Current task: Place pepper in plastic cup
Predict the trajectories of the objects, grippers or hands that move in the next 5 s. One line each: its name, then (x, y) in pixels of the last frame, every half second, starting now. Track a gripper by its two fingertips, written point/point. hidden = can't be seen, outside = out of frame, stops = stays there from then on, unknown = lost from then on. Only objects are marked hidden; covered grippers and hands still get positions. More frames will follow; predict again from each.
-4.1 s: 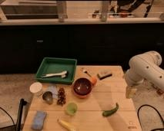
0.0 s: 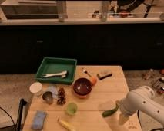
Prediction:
robot's right gripper: (121, 122)/(116, 102) (121, 124)/(116, 103) (121, 125)/(117, 105) (121, 126)/(116, 105) (119, 125)/(114, 105) (117, 124)/(111, 105) (116, 122)/(110, 106) (113, 117)/(111, 112) (113, 115)/(113, 114) (114, 115)/(114, 114) (114, 113)/(113, 112)

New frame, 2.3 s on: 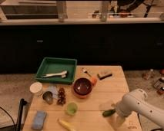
green pepper: (111, 112) (111, 112) (110, 112) (110, 112) (109, 111) (109, 111) (108, 111) (108, 111) (106, 111) (104, 111) (101, 111)
robot's right gripper: (118, 124)/(112, 105) (117, 123)/(110, 105) (114, 119)/(110, 109) (113, 115)/(112, 114) (114, 114)/(114, 113) (114, 113)/(113, 112) (113, 113)/(113, 111) (110, 110)/(109, 109) (106, 109)/(106, 108) (103, 109)/(102, 107) (101, 112)/(98, 106)

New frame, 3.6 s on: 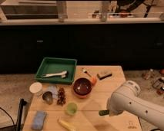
green pepper: (108, 111) (105, 111) (103, 111) (101, 111) (98, 111) (96, 111) (94, 111) (91, 111) (89, 111) (86, 111) (85, 111)
robot's right gripper: (110, 110)/(109, 109) (105, 109)/(105, 108) (102, 110)/(100, 107) (101, 113)/(97, 105) (98, 115)/(93, 104) (95, 113)/(91, 105) (93, 113)/(88, 105) (89, 110)/(88, 107) (88, 110)/(86, 107) (87, 109)/(85, 107) (86, 109)/(84, 106)

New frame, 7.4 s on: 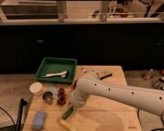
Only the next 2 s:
green pepper: (69, 112) (66, 113) stops
robot's right gripper: (71, 110)/(69, 108) (68, 111)/(66, 109) (68, 113)/(66, 111) (67, 114)/(65, 111) (66, 113)/(64, 110)

